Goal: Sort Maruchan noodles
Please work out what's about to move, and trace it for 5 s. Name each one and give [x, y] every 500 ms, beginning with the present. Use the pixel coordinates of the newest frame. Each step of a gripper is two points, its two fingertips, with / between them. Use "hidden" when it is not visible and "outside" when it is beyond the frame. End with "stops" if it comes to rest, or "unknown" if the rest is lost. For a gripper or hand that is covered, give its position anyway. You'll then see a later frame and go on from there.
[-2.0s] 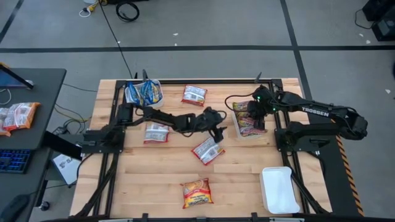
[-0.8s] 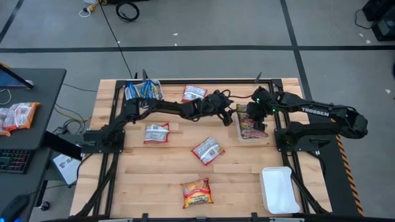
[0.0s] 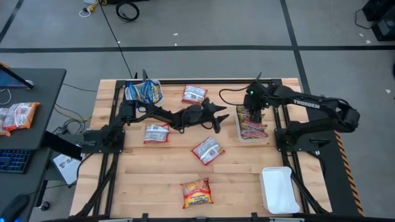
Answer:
red-orange noodle packet: [194, 95] [194, 95] [194, 95] [195, 95] [196, 103] [201, 120] [200, 124] [193, 125] [199, 142] [199, 145] [198, 146]
robot's left gripper: [227, 108]/[230, 115] [219, 99]/[221, 106] [194, 93]/[197, 99] [188, 97]/[188, 104] [190, 108]/[189, 111] [191, 131]/[191, 131] [199, 114]/[199, 117] [188, 120]/[189, 123] [183, 137]/[183, 140] [181, 148]/[181, 151] [182, 151]/[182, 154]
robot's right gripper: [249, 112]/[250, 106] [247, 110]/[247, 110] [246, 112]/[246, 108] [242, 122]/[243, 114] [226, 133]/[225, 124] [223, 130]/[223, 120] [223, 130]/[223, 121] [221, 146]/[220, 137] [214, 154]/[214, 145] [210, 145]/[212, 138] [206, 148]/[208, 141]

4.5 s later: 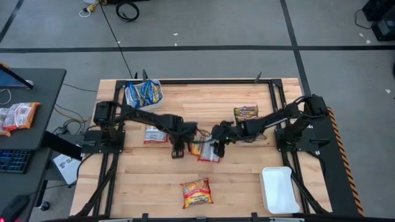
red-orange noodle packet: [199, 145] [198, 146] [197, 147] [196, 147] [197, 147] [199, 147] [199, 146] [199, 145] [221, 153] [259, 166] [282, 175]
red-orange noodle packet: [210, 150] [212, 150] [214, 150] [215, 150] [217, 151] stops
robot's left gripper: [181, 148]/[181, 151] [182, 151]/[182, 154] [170, 150]/[170, 153] [170, 146]/[170, 150] [175, 158]/[175, 161] [188, 150]/[188, 154] [190, 150]/[190, 153] [193, 148]/[194, 151] [192, 155]/[192, 159] [196, 151]/[196, 154] [202, 160]/[202, 164]
robot's right gripper: [210, 145]/[212, 138] [206, 148]/[208, 141] [202, 141]/[206, 135] [203, 147]/[206, 141] [204, 144]/[209, 137] [203, 142]/[208, 135] [200, 146]/[204, 141] [197, 144]/[198, 142] [218, 151]/[218, 148] [261, 178]/[260, 175] [279, 181]/[278, 177]

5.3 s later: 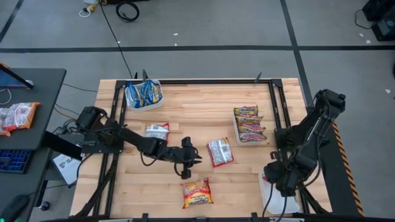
red-orange noodle packet: [279, 177] [273, 176] [273, 175] [272, 173] [273, 173] [273, 175] [273, 176] [273, 173] [272, 170] stops
white plastic tray: [279, 191] [276, 188] [276, 188] [274, 188] [275, 188] [275, 188] [275, 188] [275, 187] [276, 185] stops
robot's left gripper: [202, 158]/[202, 162] [203, 160]/[203, 164] [208, 156]/[207, 160] [212, 149]/[212, 153] [211, 145]/[211, 147] [203, 146]/[203, 148] [203, 150]/[203, 152] [207, 159]/[207, 161] [207, 161]/[207, 163] [204, 164]/[203, 166] [198, 164]/[198, 166]
robot's right gripper: [275, 180]/[274, 176] [267, 178]/[266, 174] [270, 181]/[268, 177] [265, 176]/[264, 172] [268, 175]/[266, 167] [267, 168]/[266, 160] [280, 183]/[280, 174] [278, 175]/[276, 169] [275, 169]/[274, 167] [278, 171]/[278, 166] [245, 167]/[245, 158]

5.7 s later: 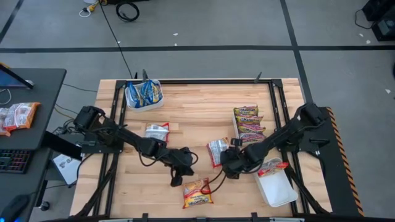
red-orange noodle packet: [220, 152] [235, 161] [238, 162] [238, 161] [235, 165] [230, 171] [244, 179] [262, 188] [272, 190] [273, 181] [273, 173]
robot's left gripper: [194, 173]/[193, 175] [191, 181]/[190, 183] [187, 182]/[186, 183] [178, 188]/[177, 189] [180, 187]/[178, 189] [185, 178]/[184, 179] [188, 179]/[188, 180] [192, 176]/[191, 177] [202, 164]/[201, 167] [206, 159]/[205, 167] [207, 150]/[207, 159]
robot's right gripper: [226, 161]/[227, 154] [242, 174]/[240, 167] [230, 175]/[232, 169] [235, 175]/[238, 168] [236, 171]/[236, 170] [231, 172]/[231, 171] [235, 168]/[235, 168] [249, 191]/[249, 191] [286, 184]/[286, 184] [281, 191]/[281, 191] [278, 169]/[278, 168]

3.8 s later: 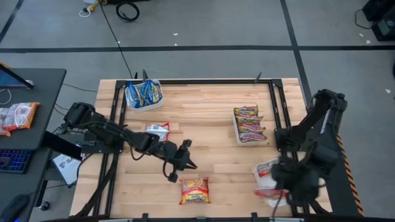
red-orange noodle packet: [272, 168] [272, 167] [271, 166] [268, 162] stops
red-orange noodle packet: [272, 193] [272, 184] [273, 176] [271, 167] stops
white plastic tray: [275, 183] [275, 182] [275, 182] [273, 177] stops
robot's left gripper: [197, 168]/[197, 169] [204, 158]/[203, 165] [207, 155]/[206, 163] [208, 151]/[207, 160] [209, 153]/[208, 162] [204, 169]/[202, 178] [185, 168]/[183, 176] [184, 190]/[180, 199] [176, 194]/[172, 202] [184, 205]/[180, 213] [187, 203]/[183, 211]
robot's right gripper: [276, 189]/[276, 188] [285, 194]/[285, 194] [278, 177]/[278, 177] [273, 159]/[273, 157] [274, 158]/[275, 152] [247, 175]/[249, 167] [219, 201]/[220, 192] [209, 189]/[214, 182] [209, 183]/[215, 177] [203, 198]/[210, 191] [199, 200]/[207, 192]

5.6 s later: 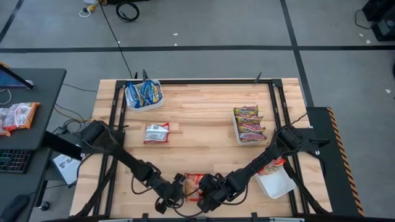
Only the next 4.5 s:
red-orange noodle packet: [196, 187] [210, 182] [227, 174] [249, 162] [260, 169] [271, 179] [274, 176] [274, 171] stops
robot's left gripper: [186, 197]/[181, 206] [181, 188]/[175, 197] [180, 181]/[176, 190] [196, 165]/[194, 174] [213, 160]/[212, 169] [222, 153]/[223, 161] [218, 156]/[219, 164] [224, 168]/[223, 176] [227, 167]/[226, 174] [223, 162]/[223, 170]
robot's right gripper: [202, 196]/[203, 194] [216, 188]/[216, 188] [239, 176]/[239, 176] [262, 160]/[262, 160] [273, 165]/[273, 165] [282, 175]/[282, 175] [286, 168]/[286, 168] [285, 167]/[285, 167] [281, 164]/[281, 164] [283, 166]/[280, 161]

